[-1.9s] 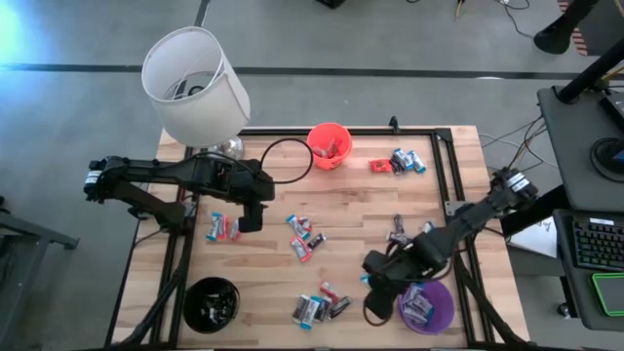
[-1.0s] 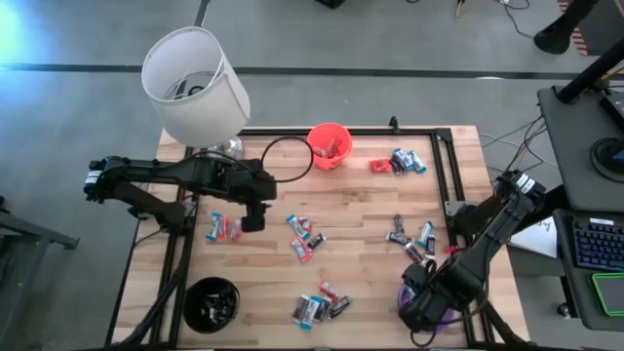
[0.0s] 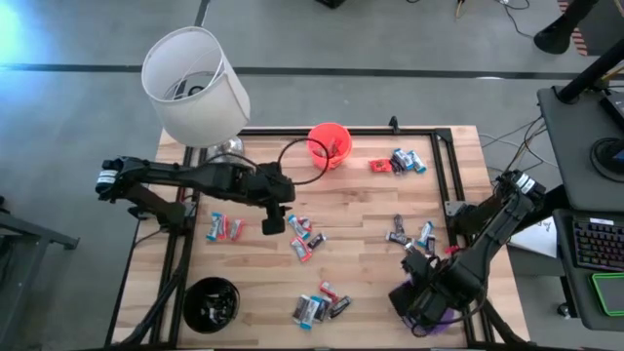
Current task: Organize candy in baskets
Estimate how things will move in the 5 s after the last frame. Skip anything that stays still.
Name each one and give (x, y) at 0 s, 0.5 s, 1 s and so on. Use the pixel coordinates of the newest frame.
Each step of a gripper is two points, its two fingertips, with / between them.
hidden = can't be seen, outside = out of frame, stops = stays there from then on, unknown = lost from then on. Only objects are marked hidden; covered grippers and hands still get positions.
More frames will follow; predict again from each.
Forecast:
dark brown candy bar: (399, 224) (399, 224) hidden (399, 224) (399, 224) (399, 224) (399, 224) (399, 224) hidden (361, 208) (346, 212)
robot's left gripper: (290, 198)/(291, 207) (287, 198)/(288, 208) (263, 201)/(264, 210) (262, 200)/(262, 209) (262, 200)/(262, 209) (263, 200)/(263, 209) (264, 200)/(264, 209) (264, 200)/(264, 209) (263, 200)/(263, 209) (270, 201)/(270, 210) (304, 220)/(303, 229)
robot's right gripper: (407, 291)/(415, 286) (404, 248)/(413, 246) (399, 224)/(408, 221) (400, 218)/(409, 217) (397, 222)/(405, 221) (394, 225)/(402, 224) (396, 226)/(403, 226) (398, 226)/(399, 226) (395, 226)/(396, 226) (370, 219)/(371, 218) (346, 214)/(346, 214)

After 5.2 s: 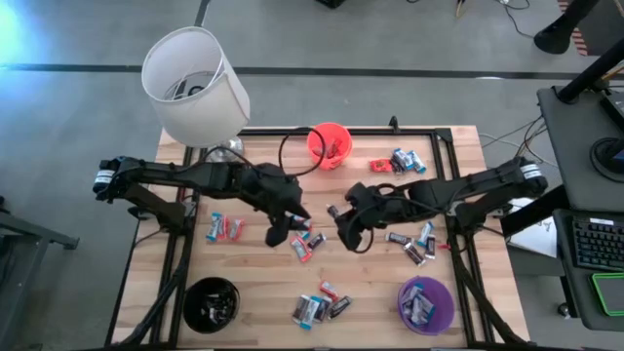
dark brown candy bar: (335, 214) (326, 219) (325, 220) (322, 221) (321, 220) (312, 227) (290, 244) (254, 270) (214, 300) (210, 305) (214, 311)
robot's left gripper: (310, 219)/(308, 229) (317, 217)/(316, 225) (318, 216)/(318, 224) (319, 215)/(319, 224) (320, 218)/(319, 221) (319, 219)/(319, 219) (297, 237)/(297, 237) (257, 260)/(257, 261) (219, 286)/(219, 286) (217, 292)/(217, 293) (225, 281)/(226, 289)
robot's right gripper: (337, 220)/(338, 220) (328, 225)/(329, 224) (328, 227)/(328, 226) (326, 230)/(326, 229) (326, 229)/(326, 228) (324, 231)/(327, 223) (339, 227)/(342, 217) (348, 226)/(351, 217) (348, 226)/(351, 217) (348, 224)/(351, 214) (354, 237)/(353, 226)

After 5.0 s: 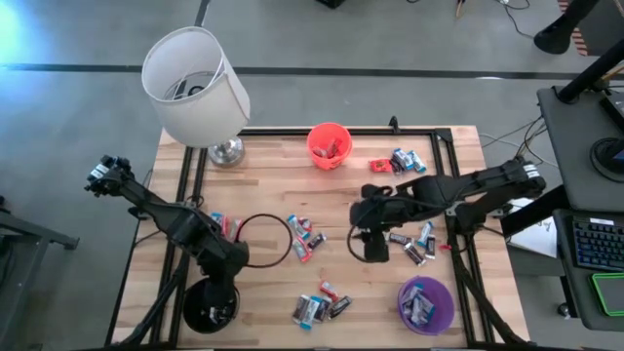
dark brown candy bar: (339, 307) (339, 307) (339, 307) (339, 307) (339, 307) (339, 307) (337, 306) (337, 299) (327, 267) (319, 237) (317, 229)
robot's left gripper: (225, 281)/(226, 289) (248, 249)/(251, 257) (255, 234)/(258, 240) (255, 234)/(258, 240) (256, 234)/(258, 241) (256, 234)/(258, 241) (256, 234)/(258, 241) (259, 235)/(262, 242) (283, 229)/(288, 238) (302, 222)/(306, 232) (315, 226)/(319, 237)
robot's right gripper: (354, 237)/(353, 226) (350, 255)/(348, 246) (346, 280)/(342, 272) (345, 300)/(341, 289) (343, 308)/(340, 297) (345, 310)/(342, 299) (345, 305)/(344, 302) (354, 302)/(353, 300) (334, 263)/(334, 261) (326, 235)/(327, 234) (324, 229)/(324, 228)

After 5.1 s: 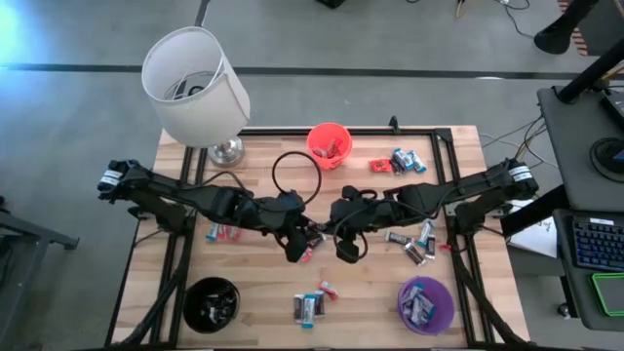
dark brown candy bar: (317, 227) (318, 228) (318, 227) hidden hidden hidden hidden hidden hidden (210, 305) (210, 305)
robot's left gripper: (316, 226)/(319, 236) (317, 228)/(318, 231) (318, 229)/(318, 229) (300, 236)/(300, 236) (258, 269)/(258, 269) (223, 298)/(223, 299) (219, 297)/(219, 297) (203, 294)/(203, 296) (206, 286)/(208, 296) (231, 250)/(235, 260) (239, 233)/(243, 243)
robot's right gripper: (324, 229)/(324, 228) (325, 229)/(325, 228) (327, 228)/(327, 226) (330, 232)/(330, 223) (332, 232)/(334, 224) (332, 232)/(334, 224) (332, 231)/(334, 224) (332, 232)/(335, 223) (341, 233)/(343, 224) (339, 252)/(342, 244) (336, 282)/(339, 272)

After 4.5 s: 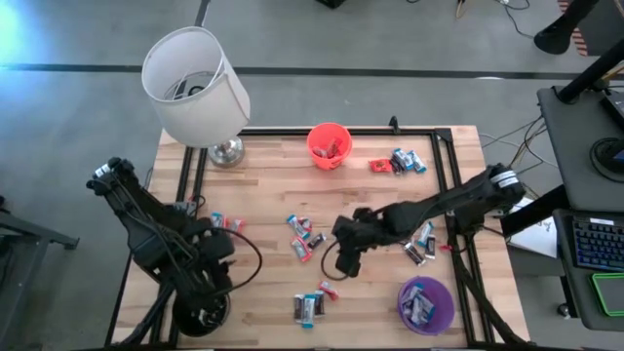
red candy bar: (330, 292) (330, 292) (330, 292) (330, 292) (329, 292) (328, 263) (327, 234) (331, 187) (334, 152) stops
robot's left gripper: (231, 250)/(235, 260) (239, 233)/(243, 243) (241, 230)/(245, 240) (241, 230)/(244, 240) (241, 230)/(244, 240) (241, 230)/(244, 240) (242, 224)/(246, 233) (247, 200)/(253, 208) (252, 188)/(259, 194) (257, 190)/(265, 196) (257, 184)/(264, 191)
robot's right gripper: (339, 252)/(342, 244) (336, 282)/(339, 272) (328, 297)/(331, 286) (330, 297)/(334, 287) (333, 292)/(333, 290) (334, 290)/(334, 289) (332, 251)/(333, 251) (335, 192)/(336, 191) (338, 151)/(338, 151) (337, 144)/(337, 143) (337, 147)/(340, 143)

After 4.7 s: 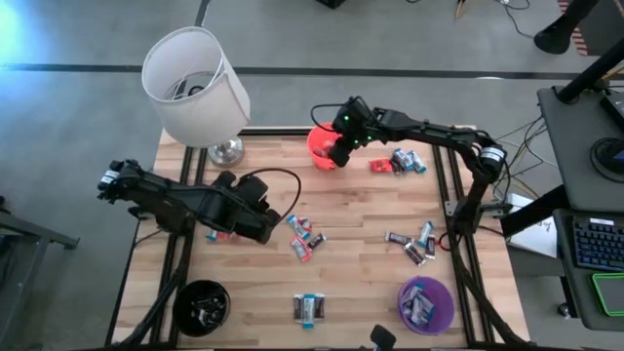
robot's left gripper: (257, 188)/(265, 195) (257, 181)/(264, 188) (256, 178)/(263, 185) (254, 177)/(260, 184) (246, 168)/(251, 176) stops
robot's right gripper: (335, 146)/(337, 143) (347, 153)/(350, 148) (366, 160)/(370, 156) (378, 160)/(383, 157) (387, 173)/(394, 167) (392, 170)/(400, 165) (392, 174)/(400, 169) (393, 171)/(400, 168) (392, 170)/(396, 169) (397, 170)/(397, 170) (399, 162)/(399, 162)

